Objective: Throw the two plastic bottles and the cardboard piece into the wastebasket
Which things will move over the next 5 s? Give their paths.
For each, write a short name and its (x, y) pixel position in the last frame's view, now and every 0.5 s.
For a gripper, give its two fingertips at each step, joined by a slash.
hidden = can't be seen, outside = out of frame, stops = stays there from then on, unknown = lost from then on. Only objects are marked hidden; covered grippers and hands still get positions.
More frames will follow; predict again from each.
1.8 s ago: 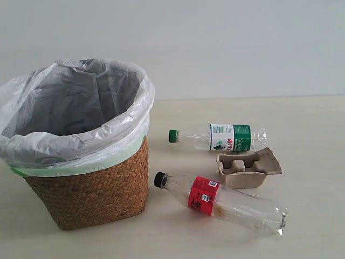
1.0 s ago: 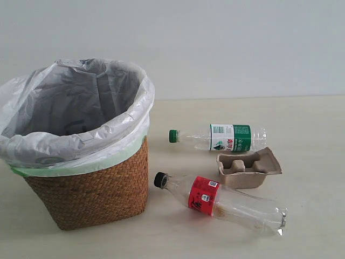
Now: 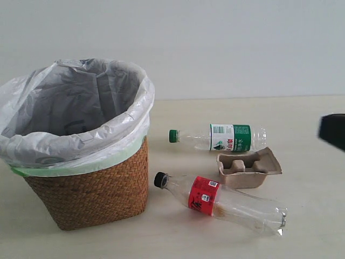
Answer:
red-label clear plastic bottle: (222, 204) (222, 204) (222, 204) (223, 205) (229, 212) (234, 218) (244, 215) (271, 175) (299, 135) (323, 115) (185, 54)
robot's right gripper: (321, 127)/(322, 126) (221, 187)/(239, 163) (210, 207)/(221, 178) (200, 210)/(209, 180) (198, 215)/(207, 186) (201, 218)/(210, 193) (214, 225)/(229, 201) (221, 205)/(245, 187) (220, 106)/(251, 98) (336, 102)/outside outside

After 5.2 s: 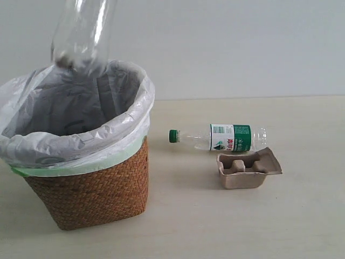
red-label clear plastic bottle: (87, 11) (88, 135) stops
brown cardboard tray piece: (248, 169) (248, 169) (248, 169) (248, 169) (247, 168) (245, 167) (249, 168) (249, 168) (247, 169) (242, 173) (245, 164)
robot's right gripper: outside outside (231, 109)/(250, 88) (247, 166)/(256, 142) (234, 173)/(242, 150) (230, 173)/(240, 144) (233, 163)/(245, 133) (232, 182)/(241, 152) (233, 185)/(238, 160) (232, 185)/(238, 173) (222, 170)/(236, 163)

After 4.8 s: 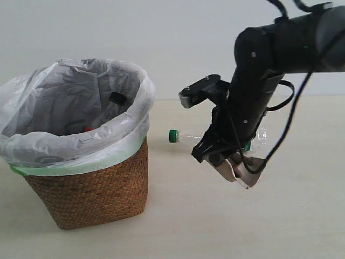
brown cardboard tray piece: (236, 165) (258, 163) (329, 138) hidden (243, 160) (251, 163) stops
robot's right gripper: (214, 163)/(225, 154) (236, 156)/(252, 150) (315, 120)/(334, 119) outside/(179, 5) outside (191, 27)/(248, 10) (224, 83)/(277, 59) (239, 130)/(282, 103) (250, 155)/(269, 132) (248, 176)/(268, 144) (244, 178)/(256, 154)

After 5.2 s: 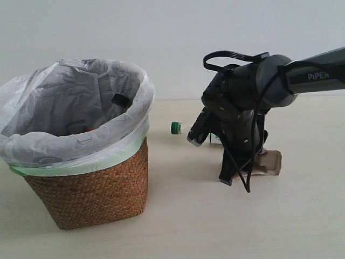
brown cardboard tray piece: (252, 162) (250, 161) (252, 160) (252, 160) (252, 160) (252, 160) (252, 160) (262, 163) (258, 190) (256, 201) (243, 189)
robot's right gripper: (246, 172)/(254, 154) (250, 159)/(253, 153) (247, 155)/(254, 136) (235, 154)/(241, 135) (235, 161)/(239, 141) (230, 158)/(234, 138) (234, 164)/(237, 145) (251, 145)/(251, 145) (253, 166)/(253, 166) (251, 177)/(252, 176) (233, 179)/(254, 164)

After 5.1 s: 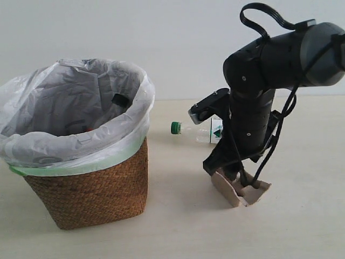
brown cardboard tray piece: (240, 186) (240, 186) (243, 187) (265, 186) (306, 166) (310, 133) (120, 43) hidden hidden hidden hidden
robot's right gripper: (229, 177)/(251, 160) (221, 189)/(246, 167) (226, 187)/(237, 178) (241, 181)/(257, 174) (283, 147)/(301, 141) (320, 141)/(340, 137) outside/(133, 8) (208, 50)/(238, 38) (281, 67)/(308, 52) (245, 111)/(267, 86) (221, 127)/(238, 102)

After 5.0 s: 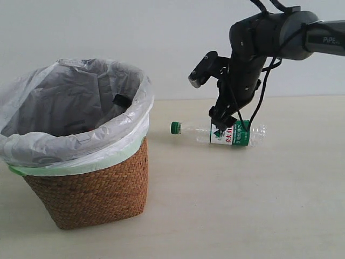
green-label clear plastic bottle: (220, 132) (220, 132) (223, 139) (225, 147) (225, 164) (272, 136) (320, 125) (248, 79) (106, 114) (58, 131) (58, 131)
robot's right gripper: (221, 127)/(238, 102) (207, 141)/(221, 116) (207, 150)/(222, 131) (212, 158)/(229, 146) (197, 185)/(219, 175) (257, 136)/(290, 125) (314, 133)/outside (262, 111)/(294, 108) outside outside (265, 92)/(266, 92)

